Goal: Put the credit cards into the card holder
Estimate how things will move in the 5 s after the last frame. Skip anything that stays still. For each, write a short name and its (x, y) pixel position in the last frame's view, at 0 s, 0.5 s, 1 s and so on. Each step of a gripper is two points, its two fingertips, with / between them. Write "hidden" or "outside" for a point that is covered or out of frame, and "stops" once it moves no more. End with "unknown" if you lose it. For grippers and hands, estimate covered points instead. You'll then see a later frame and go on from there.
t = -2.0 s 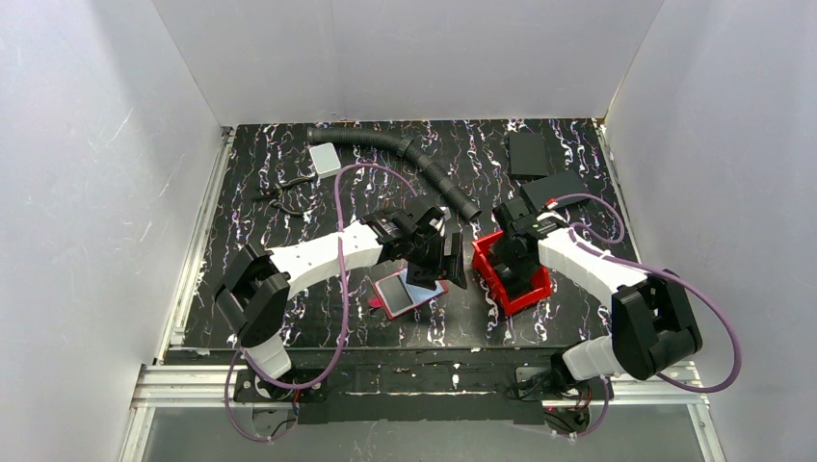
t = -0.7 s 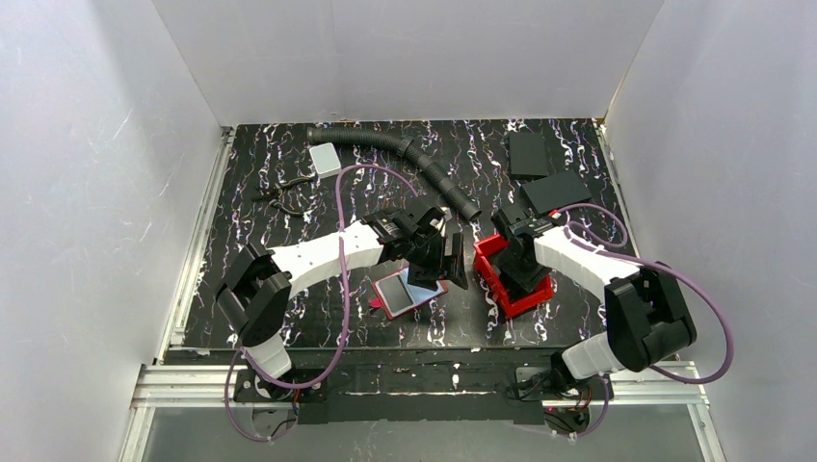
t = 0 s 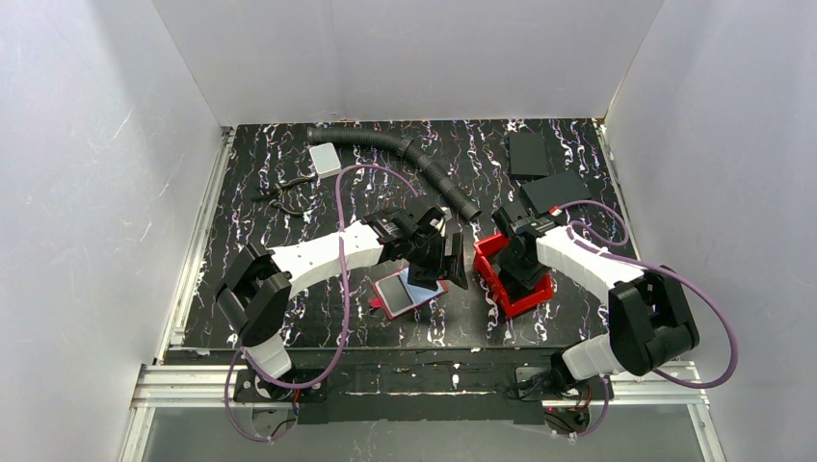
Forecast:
robot's left gripper: (438, 288)/(466, 286) (438, 288)/(466, 287) (438, 289)/(466, 287) (440, 288)/(468, 286) (451, 282)/(480, 279) stops
robot's right gripper: (507, 269)/(524, 284) (505, 263)/(523, 278) (499, 258)/(520, 274) (488, 248)/(508, 264) (497, 258)/(519, 277) (496, 266)/(520, 286) (494, 259)/(512, 276) (495, 252)/(509, 267) (496, 251)/(508, 265) (497, 247)/(505, 257) (499, 251)/(504, 257)

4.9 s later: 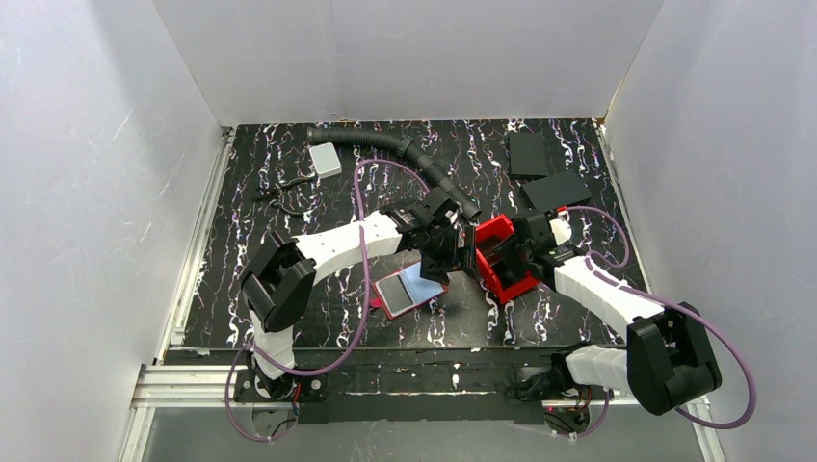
black credit card: (506, 264) (506, 264) (506, 263) (506, 262) (506, 260) (506, 260) (505, 260) (504, 258) (504, 255) (504, 244) (501, 228)
robot's left gripper: (449, 283)/(478, 279) (449, 283)/(478, 280) (443, 282)/(472, 279) (441, 278)/(471, 276) (438, 281)/(467, 279) (429, 288)/(458, 286) (431, 289)/(460, 286) (432, 288)/(460, 285) (432, 287)/(461, 284) (439, 285)/(467, 282) (461, 255)/(484, 242)
robot's right gripper: (497, 249)/(505, 259) (500, 252)/(504, 256) (508, 249)/(508, 249) (511, 248)/(511, 248) (501, 244)/(501, 244) (497, 251)/(497, 251) (496, 249)/(496, 249) (495, 250)/(496, 250) (498, 249)/(498, 249) (504, 247)/(504, 247) (519, 224)/(519, 224)

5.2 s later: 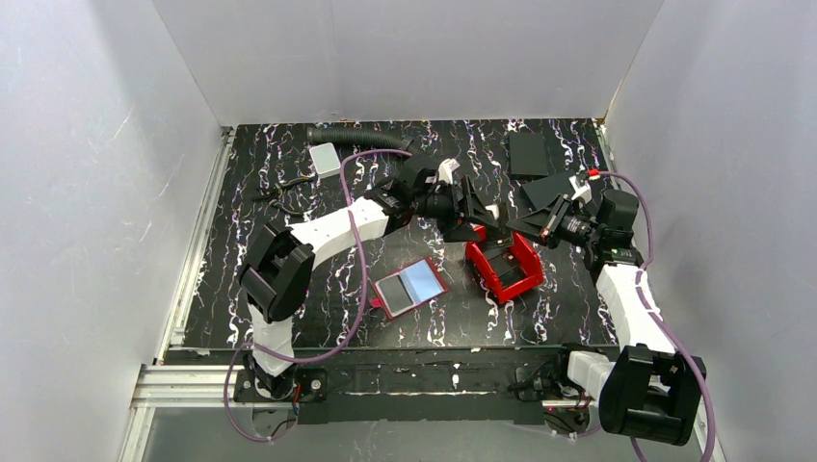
black credit card: (500, 221) (499, 226) (502, 236) (506, 239) (506, 243) (505, 244) stops
robot's left gripper: (481, 237)/(497, 225) (492, 226)/(496, 223) (497, 231)/(498, 230) (499, 238)/(500, 237) (500, 239)/(501, 239) (502, 239)/(503, 238) (503, 240)/(504, 240) (504, 240)/(504, 239) (503, 239)/(503, 238) stops
robot's right gripper: (508, 222)/(508, 222) (507, 225)/(507, 225) (512, 230)/(519, 237) (516, 217)/(520, 223) (514, 219)/(517, 224) (515, 218)/(516, 220) (516, 218)/(516, 219) (515, 221)/(516, 222) (516, 221)/(516, 223) (516, 221)/(517, 223) (514, 229)/(514, 231)

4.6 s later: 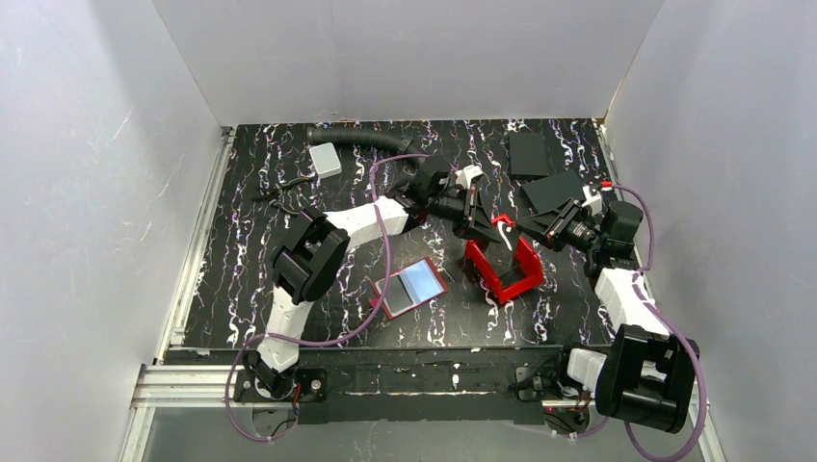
black credit card: (502, 248) (498, 246) (495, 246) (494, 248) (492, 250) (491, 248) (466, 248) (441, 261) (428, 270) (419, 273) (412, 278)
robot's left gripper: (501, 239)/(502, 238) (499, 235)/(499, 234) (498, 232)/(499, 231) (498, 239)/(499, 239) (495, 239)/(502, 232) (484, 240)/(496, 231) (437, 239)/(451, 231) (421, 262)/(429, 257) (412, 268)/(420, 260) (416, 268)/(418, 266) (391, 271)/(392, 271)
robot's right gripper: (516, 220)/(517, 223) (514, 228)/(515, 229) (511, 234)/(511, 234) (511, 243)/(511, 243) (509, 247)/(509, 247) (511, 239)/(511, 239) (478, 235)/(478, 235) (449, 253)/(449, 253) (438, 256)/(438, 256) (430, 256)/(430, 256) (431, 242)/(438, 243)

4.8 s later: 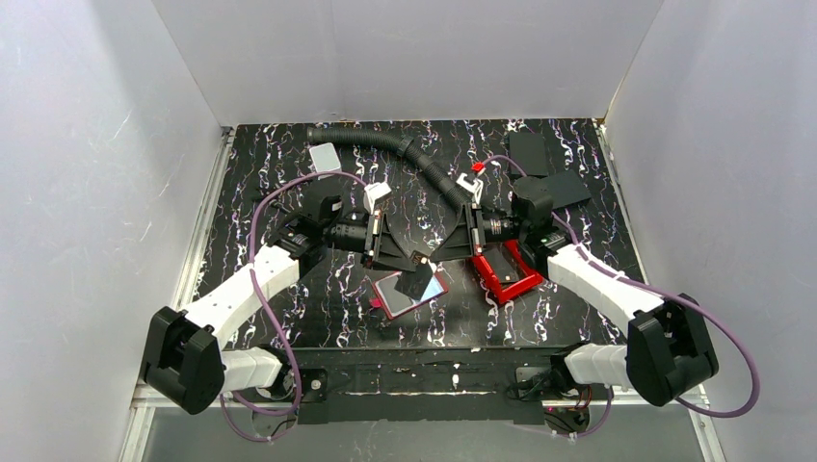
black credit card: (415, 276) (406, 282) (397, 287) (401, 285) (400, 288) (398, 291) (398, 291) (401, 288) stops
robot's left gripper: (416, 268)/(416, 268) (382, 282)/(383, 282) (394, 279)/(395, 278) (397, 280)/(398, 279) (395, 282)/(396, 281) (394, 284)/(395, 284) (397, 283)/(398, 283) (399, 279)/(400, 278) stops
robot's right gripper: (429, 257)/(429, 257) (428, 253)/(439, 253) (430, 277)/(430, 277) stops

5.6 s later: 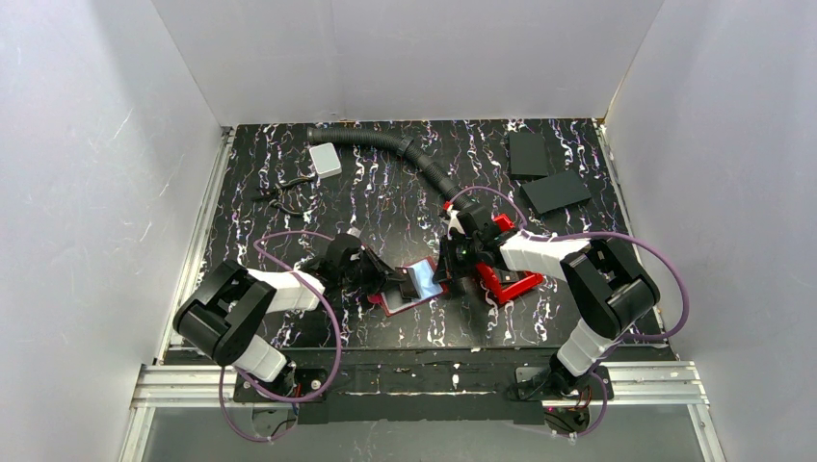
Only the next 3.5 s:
robot's left gripper: (404, 278)/(404, 277) (401, 285)/(407, 279) (399, 290)/(404, 287) (407, 286)/(409, 285) (405, 290)/(416, 282) (404, 290)/(418, 281) (411, 286)/(426, 280) (406, 288)/(425, 282)

